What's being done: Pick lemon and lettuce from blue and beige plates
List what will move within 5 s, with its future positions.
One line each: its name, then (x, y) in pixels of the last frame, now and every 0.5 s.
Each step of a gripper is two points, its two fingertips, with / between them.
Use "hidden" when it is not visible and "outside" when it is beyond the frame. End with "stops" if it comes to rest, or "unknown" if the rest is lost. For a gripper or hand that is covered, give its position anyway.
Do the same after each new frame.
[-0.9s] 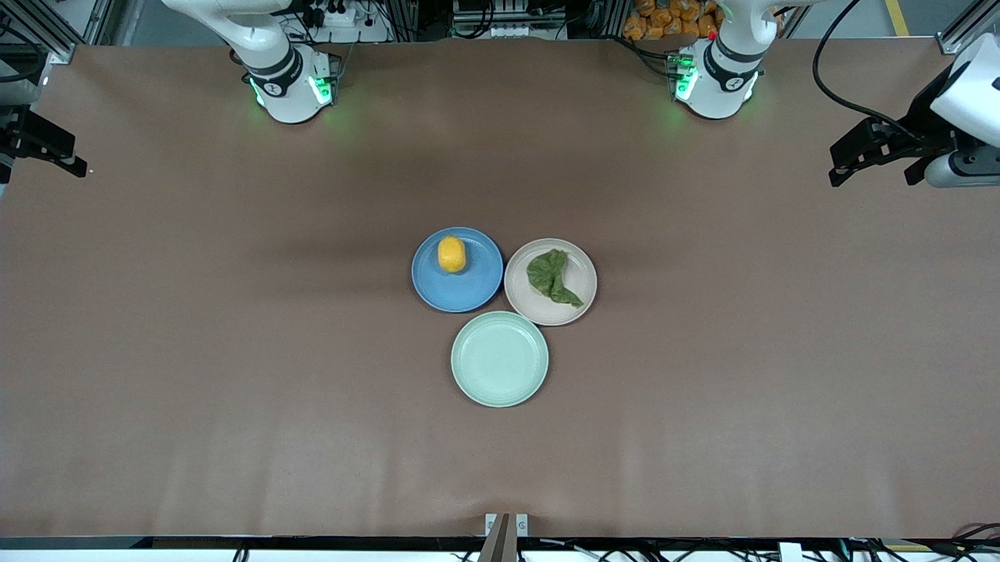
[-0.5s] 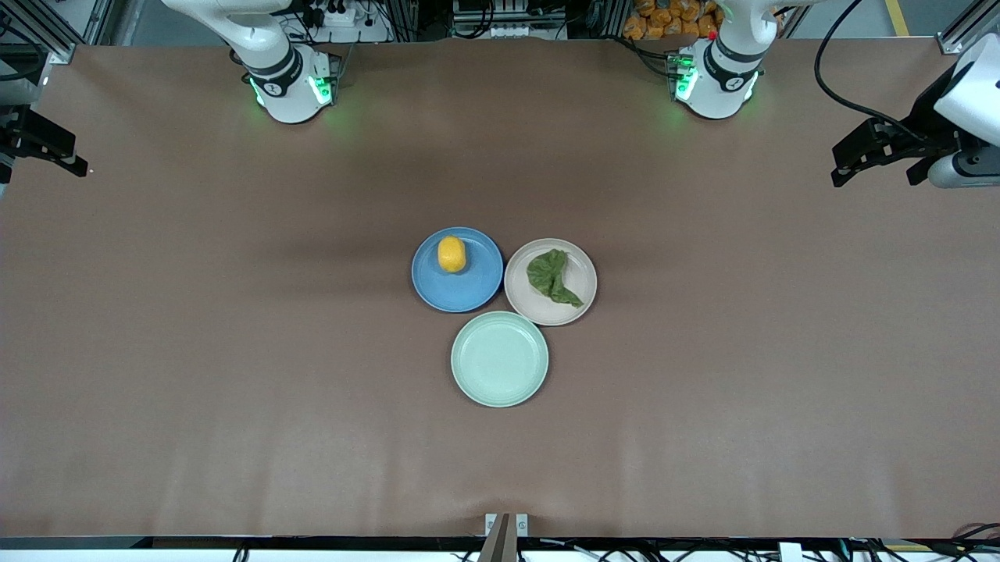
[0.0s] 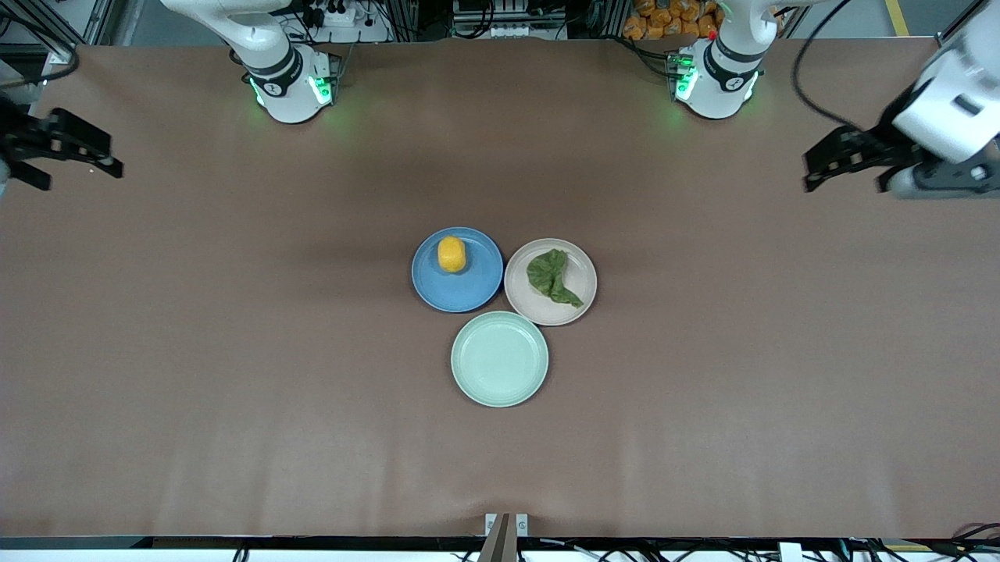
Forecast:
yellow lemon: (452, 254) (452, 254) (452, 254) (452, 254) (452, 254) (452, 254) (452, 254) (452, 255) (443, 262) (405, 289) (368, 316)
green lettuce leaf: (552, 276) (552, 276) (552, 276) (552, 276) (552, 276) (552, 276) (553, 279) (567, 286) (621, 306) (653, 308) (684, 309)
robot's left gripper: (812, 187)/(879, 186) (697, 231)/(754, 229) (606, 242)/(658, 237) (572, 249)/(617, 244) (548, 259)/(588, 254) (542, 272)/(575, 267) (553, 272)/(562, 270) (556, 285)/(557, 284) (638, 296)/(639, 296) (696, 304)/(697, 304) (694, 301)/(706, 298)
robot's right gripper: (52, 183)/(120, 172) (160, 219)/(217, 199) (277, 249)/(328, 232) (372, 260)/(417, 250) (402, 262)/(444, 256) (422, 261)/(462, 257) (432, 256)/(472, 253) (443, 259)/(468, 257) (441, 265)/(467, 265) (399, 294)/(427, 295) (353, 317)/(382, 316)

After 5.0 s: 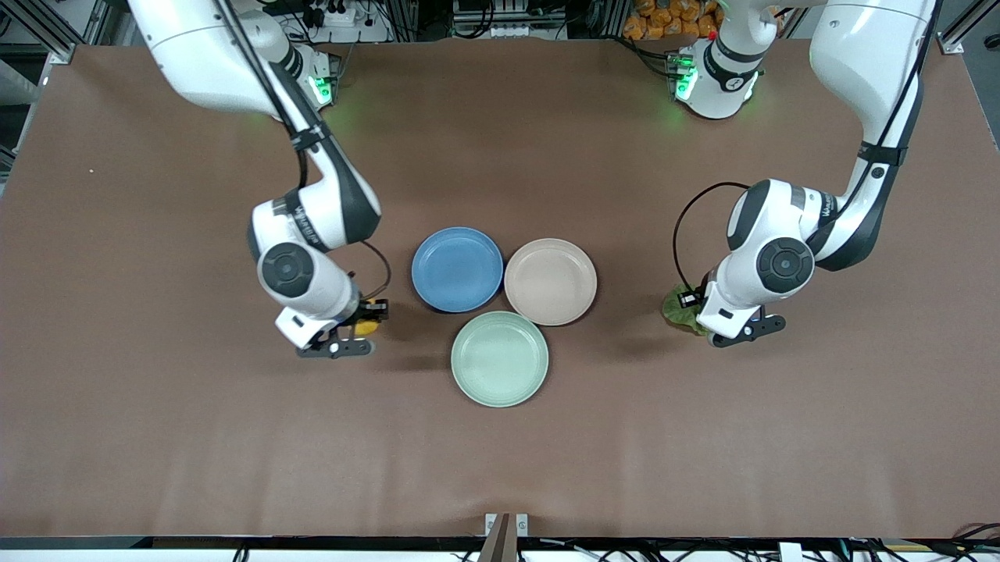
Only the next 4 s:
yellow lemon: (364, 318) (306, 331) (262, 341) (260, 344) stops
robot's left gripper: (693, 301)/(708, 296) (699, 304)/(727, 294) (728, 291)/(780, 279) (771, 245)/(833, 235) (806, 208)/(874, 199) (805, 200)/(875, 199) (832, 193)/(901, 195) (832, 192)/(901, 194) (840, 191)/(910, 194)
robot's right gripper: (349, 319)/(378, 318) (279, 342)/(308, 336) (242, 347)/(269, 341) (221, 349)/(262, 340) (184, 316)/(229, 306) (145, 273)/(197, 263) (80, 230)/(141, 218) (17, 192)/(89, 180) (15, 190)/(87, 178)

